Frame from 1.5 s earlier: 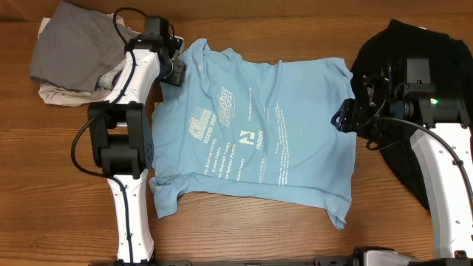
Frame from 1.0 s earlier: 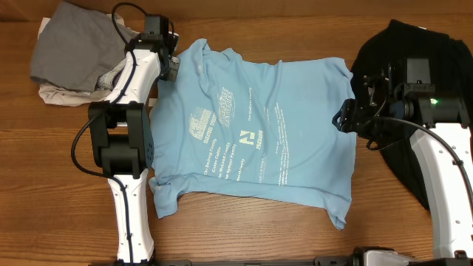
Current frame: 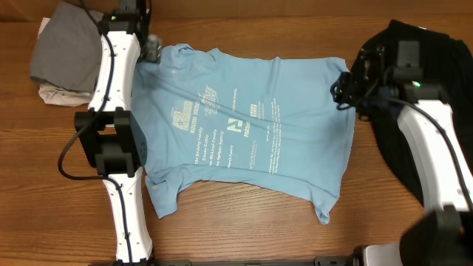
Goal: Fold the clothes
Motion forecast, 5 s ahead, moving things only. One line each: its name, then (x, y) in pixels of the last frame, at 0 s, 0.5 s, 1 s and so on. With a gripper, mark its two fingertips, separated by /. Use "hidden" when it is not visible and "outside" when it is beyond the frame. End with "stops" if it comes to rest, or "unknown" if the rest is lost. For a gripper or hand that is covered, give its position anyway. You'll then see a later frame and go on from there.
light blue printed t-shirt: (241, 122) (241, 122) (241, 122) (241, 122) (241, 122) (240, 120) (240, 123) (241, 128) (242, 134) (245, 140) (245, 140)
robot's left gripper: (122, 57)/(149, 61) (171, 41)/(201, 47) (182, 13)/(214, 20) (193, 39)/(218, 45) (203, 45)/(223, 50) (210, 44)/(210, 44) (202, 63)/(202, 63) (219, 81)/(220, 81) (194, 91)/(194, 91) (189, 151)/(189, 151) (188, 102)/(215, 108)
robot's right gripper: (332, 92)/(355, 98) (314, 90)/(338, 95) (325, 44)/(354, 47) (323, 54)/(351, 57) (320, 57)/(349, 60) stops

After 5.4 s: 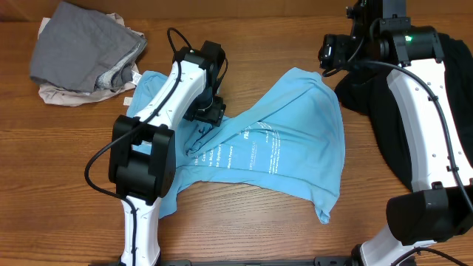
light blue printed t-shirt: (245, 140) (245, 140) (241, 133) (238, 129) (237, 128) (237, 129) (240, 118) (240, 121) (238, 129) (234, 137) (233, 140)
robot's left gripper: (190, 119)/(214, 125) (200, 126)/(203, 127) (202, 47)/(202, 47) (172, 7)/(172, 7) (171, 23)/(171, 23) (171, 31)/(171, 31) (166, 28)/(167, 28) (151, 44)/(151, 44) (143, 67)/(144, 67) (147, 88)/(147, 88) (140, 89)/(160, 86)
robot's right gripper: (319, 56)/(351, 60) (319, 57)/(351, 60) (319, 51)/(351, 55) (315, 39)/(345, 41) (309, 63)/(333, 65) (307, 71)/(324, 72) (332, 58)/(332, 58) (354, 58)/(354, 58) (357, 73)/(357, 73) (338, 122)/(338, 122) (337, 117)/(343, 119)

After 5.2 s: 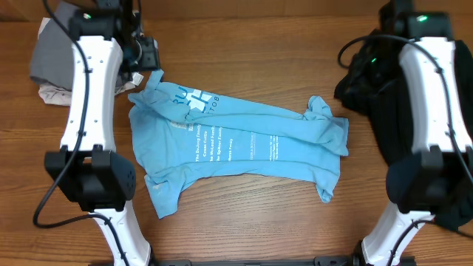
light blue printed t-shirt: (233, 140) (233, 140) (233, 140) (233, 140) (233, 140) (233, 140) (239, 134) (245, 130) (245, 131) (243, 134) (237, 133)
robot's left gripper: (131, 68)/(155, 64) (117, 67)/(145, 64) (158, 137)/(185, 135) (167, 215)/(190, 209) (167, 205)/(184, 197) (167, 201)/(167, 201) (158, 138)/(158, 138) (147, 107)/(147, 107) (148, 107)/(149, 107) (148, 112)/(149, 111) (148, 133)/(148, 133)
robot's right gripper: (347, 88)/(358, 91) (379, 89)/(406, 99) (343, 167)/(368, 184) (334, 170)/(357, 186) (334, 167)/(357, 182) (334, 169)/(348, 179) (315, 188)/(329, 198) (306, 185)/(320, 195) (279, 189)/(288, 193) (314, 200)/(314, 200) (334, 176)/(334, 176)

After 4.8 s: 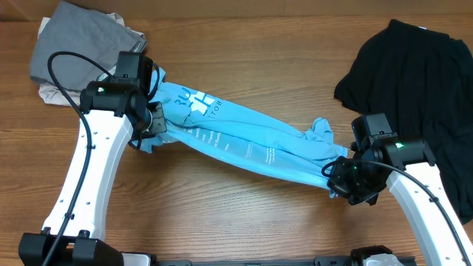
light blue printed t-shirt: (239, 134) (234, 132) (234, 132) (234, 132) (233, 132) (240, 131) (251, 131) (239, 131) (236, 133) stops
robot's left gripper: (147, 130)/(147, 130) (153, 123)/(154, 123) (154, 118)/(165, 116) (138, 103)/(175, 97) (133, 83)/(172, 78) (128, 72)/(168, 70) (109, 77)/(149, 71) (108, 77)/(149, 72) (113, 76)/(153, 70) (142, 94)/(177, 91) (169, 115)/(196, 120)
robot's right gripper: (334, 191)/(334, 191) (332, 152)/(333, 152) (324, 138)/(335, 142) (322, 138)/(353, 153) (315, 143)/(344, 157) (330, 158)/(331, 159) (360, 132)/(361, 132) (294, 138)/(295, 138) (243, 130)/(256, 131) (272, 126)/(290, 128) (289, 123)/(314, 126)

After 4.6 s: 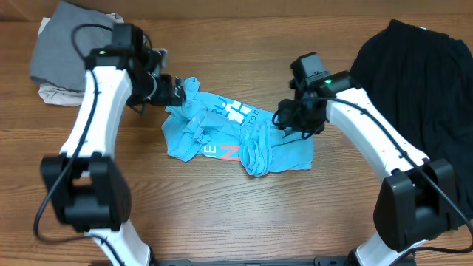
light blue printed t-shirt: (236, 134) (236, 134) (236, 134) (230, 132) (219, 130) (228, 129) (249, 135) stops
robot's left gripper: (155, 101)/(187, 101) (170, 119)/(196, 124) (175, 122)/(194, 126) (190, 127)/(190, 127) (169, 110)/(169, 110) (209, 110)/(209, 110) (249, 129)/(249, 129) (253, 119)/(283, 132) (231, 43)/(268, 52) (162, 42)/(204, 43) (164, 53)/(204, 54)
robot's right gripper: (279, 125)/(300, 127) (289, 123)/(314, 126) (288, 123)/(315, 126) (294, 121)/(295, 122) (264, 138)/(264, 138) (256, 147)/(256, 147) (268, 117)/(268, 117) (330, 90)/(333, 95) (305, 104)/(316, 112) (240, 131)/(262, 136) (273, 151)/(273, 151)

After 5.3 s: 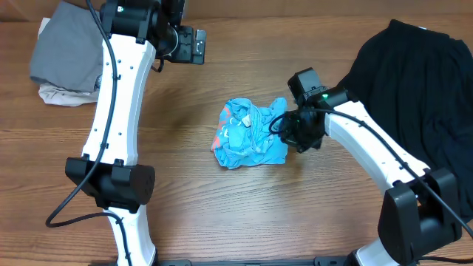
light blue printed t-shirt: (249, 135) (249, 135) (251, 135) (257, 134) (254, 134) (255, 134) (257, 131) (269, 124) stops
robot's left gripper: (161, 53)/(201, 54) (155, 50)/(195, 52) (155, 51)/(195, 52) (155, 51)/(195, 52) (155, 49)/(195, 51) (155, 49)/(195, 50) (155, 49)/(195, 50) (155, 49)/(195, 50) (162, 53)/(201, 56) (256, 100)/(283, 120) (266, 130)/(289, 155)
robot's right gripper: (283, 141)/(289, 143) (244, 147)/(262, 148) (277, 154)/(277, 154) (305, 143)/(323, 146) (282, 92)/(307, 89) (260, 107)/(279, 102) (270, 110)/(270, 110) (299, 96)/(302, 96) (302, 96)/(323, 100) (385, 81)/(410, 99) (393, 80)/(419, 101)

